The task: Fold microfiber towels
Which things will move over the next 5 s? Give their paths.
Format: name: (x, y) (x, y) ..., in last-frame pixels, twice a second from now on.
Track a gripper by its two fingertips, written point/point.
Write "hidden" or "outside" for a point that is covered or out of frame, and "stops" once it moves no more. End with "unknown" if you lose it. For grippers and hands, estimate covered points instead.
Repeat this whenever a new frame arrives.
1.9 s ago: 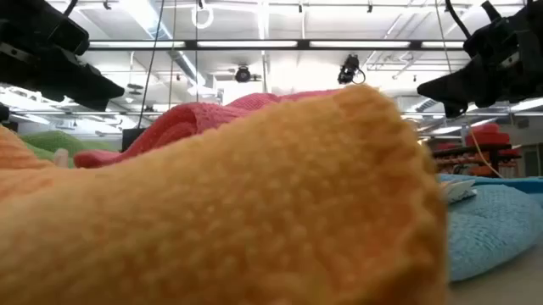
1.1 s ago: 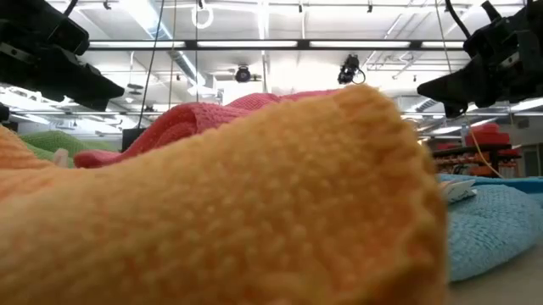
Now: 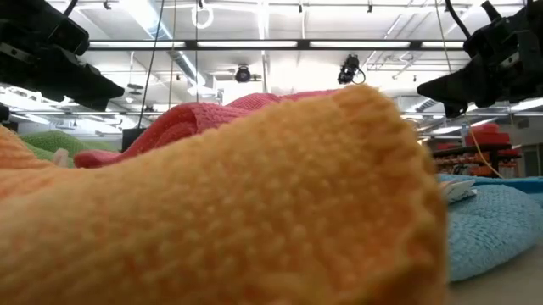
robot's left gripper: (123, 95)/(116, 91) (127, 84)/(119, 80) (135, 74)/(128, 69) stops
robot's right gripper: (419, 92)/(417, 93) (419, 92)/(417, 93) (419, 92)/(417, 93) (419, 92)/(417, 93) (418, 87)/(416, 89) (417, 75)/(415, 78) (430, 76)/(427, 79) (438, 58)/(435, 62) (435, 73)/(432, 77) (434, 77)/(431, 81) (439, 74)/(436, 79)

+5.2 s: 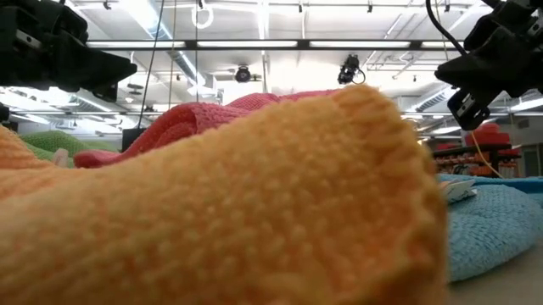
green microfiber towel: hidden hidden hidden hidden hidden hidden hidden hidden (231, 126) (244, 106) (238, 103)
robot's left gripper: (137, 72)/(131, 67) (138, 54)/(132, 48) (140, 70)/(133, 62) (147, 93)/(136, 76) (148, 108)/(137, 91) (133, 112)/(120, 94) (126, 113)/(111, 94) (128, 114)/(115, 98) (146, 98)/(134, 81) (189, 79)/(182, 65) (237, 59)/(231, 43)
robot's right gripper: (434, 76)/(432, 80) (424, 84)/(422, 88) (395, 85)/(393, 88) (350, 92)/(349, 95) (295, 92)/(294, 96) (234, 119)/(237, 126) (209, 133)/(212, 144) (217, 142)/(218, 145) (243, 88)/(243, 88) (267, 30)/(266, 31) (242, 47)/(242, 47)

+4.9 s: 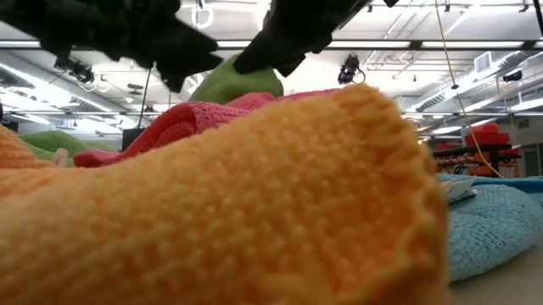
green microfiber towel: (238, 108) (241, 83) (302, 79) (339, 74) (345, 73) (341, 74) (336, 75) (311, 75) (274, 65) (259, 49) (262, 43)
pink microfiber towel: (233, 140) (235, 136) (240, 134) (246, 130) (247, 129) (247, 129) (246, 130) stops
robot's left gripper: (227, 62)/(221, 47) (261, 70)/(252, 53) (239, 105)/(222, 85) (263, 78)/(250, 56) (258, 125)/(250, 112) (250, 156)/(241, 147) (242, 151)/(240, 149) (241, 31)/(241, 30) outside outside outside
robot's right gripper: (241, 62)/(241, 62) outside (361, 19)/(359, 21) outside outside/(421, 0) outside outside outside outside outside outside

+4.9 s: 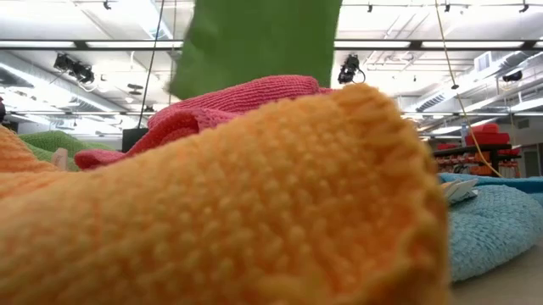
green microfiber towel: (258, 38) (280, 64) (291, 83) (293, 114) hidden hidden hidden hidden hidden hidden hidden
robot's left gripper: outside outside outside (191, 78)/(190, 77) (202, 146)/(202, 147) (205, 161)/(204, 162) (203, 162)/(202, 168) (185, 170)/(168, 177) (189, 172)/(160, 187) (182, 195)/(153, 216) (172, 183)/(143, 199)
robot's right gripper: outside outside outside (362, 47)/(361, 47) (322, 126)/(322, 126) (315, 143)/(315, 143) (315, 145)/(314, 145) (321, 128)/(318, 128) (313, 98)/(308, 99) (315, 83)/(310, 85) (313, 82)/(308, 84)

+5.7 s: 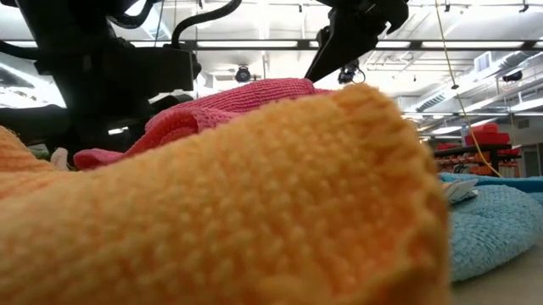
green microfiber towel: hidden hidden hidden (229, 130) (229, 127) (229, 126) (229, 126) (227, 128) (232, 131) (255, 126) (278, 121)
robot's left gripper: (164, 207)/(136, 226) (156, 201)/(154, 202) (195, 114)/(194, 114) (199, 79)/(198, 79) (203, 76)/(202, 76) (202, 75)/(201, 75) (196, 79)/(195, 78) (192, 80)/(191, 79) (175, 94)/(173, 94) (167, 125)/(163, 125) (166, 111)/(150, 102)
robot's right gripper: (313, 79)/(307, 82) (307, 60)/(298, 66) (305, 61)/(297, 69) (302, 87)/(294, 93) (302, 96)/(300, 97) (290, 143)/(289, 134) (334, 167)/(329, 153) (362, 181)/(356, 173) (367, 173)/(367, 173) (367, 105)/(366, 105) (345, 73)/(345, 73)

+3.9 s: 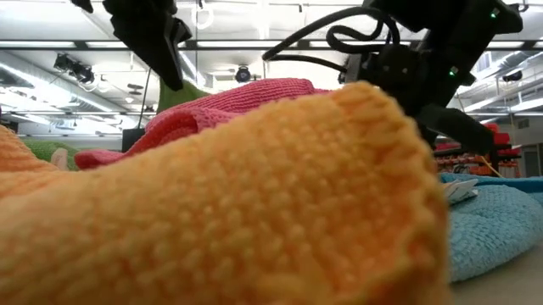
green microfiber towel: (227, 132) (251, 127) (274, 122) (297, 117) (295, 116) (293, 115) (291, 115) (290, 115) (290, 115) (288, 115) (276, 112)
robot's left gripper: (178, 92)/(177, 92) (169, 111)/(168, 111) (162, 115)/(145, 108) (220, 86)/(225, 72) (270, 86)/(286, 74) (286, 97)/(304, 91) (251, 141)/(258, 144) (210, 169)/(208, 172) (179, 169)/(173, 170) (158, 175)/(154, 176) (156, 134)/(155, 134)
robot's right gripper: (369, 179)/(368, 178) (367, 121)/(366, 121) (346, 72)/(345, 72) (340, 71)/(340, 71) (331, 68)/(331, 68) (323, 72)/(323, 72) (324, 72)/(324, 72) (324, 72)/(324, 72) (325, 72)/(325, 72) (325, 72)/(325, 72) (332, 74)/(332, 74)

